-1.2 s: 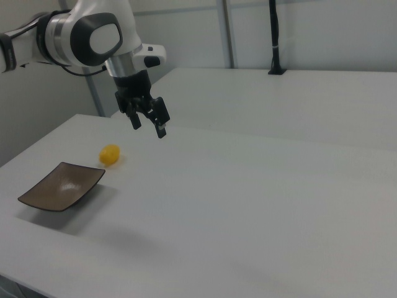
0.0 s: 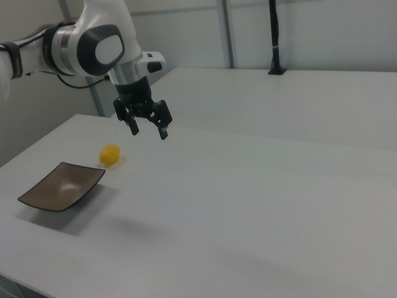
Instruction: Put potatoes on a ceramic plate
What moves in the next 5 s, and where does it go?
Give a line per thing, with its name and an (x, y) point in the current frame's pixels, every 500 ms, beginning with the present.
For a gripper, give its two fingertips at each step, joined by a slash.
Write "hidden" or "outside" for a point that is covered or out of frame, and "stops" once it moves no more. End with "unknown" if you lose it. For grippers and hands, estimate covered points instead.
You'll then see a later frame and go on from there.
yellow potato: (110, 155) (110, 155) (110, 155) (110, 155) (110, 155) (110, 155) (110, 151) (110, 147) (93, 151) (73, 157) (65, 169)
gripper: (164, 138)/(138, 134) (153, 132)/(129, 127) (133, 129)/(110, 124) (125, 135)/(104, 129) (123, 144)/(104, 139) (121, 150)/(101, 146) (120, 156)/(105, 154) (120, 150)/(106, 148) (112, 136)/(97, 134) (91, 149)/(75, 148) (73, 168)/(56, 168)

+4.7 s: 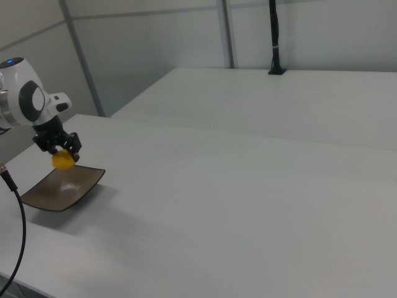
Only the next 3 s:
yellow potato: (63, 160) (67, 179) (66, 185) (64, 190) (62, 190) stops
gripper: (77, 160)/(60, 159) (77, 175)/(58, 175) (79, 170)/(55, 171) (91, 166)/(67, 166) (129, 151)/(107, 148) (157, 150)/(134, 139) (160, 150)/(137, 139)

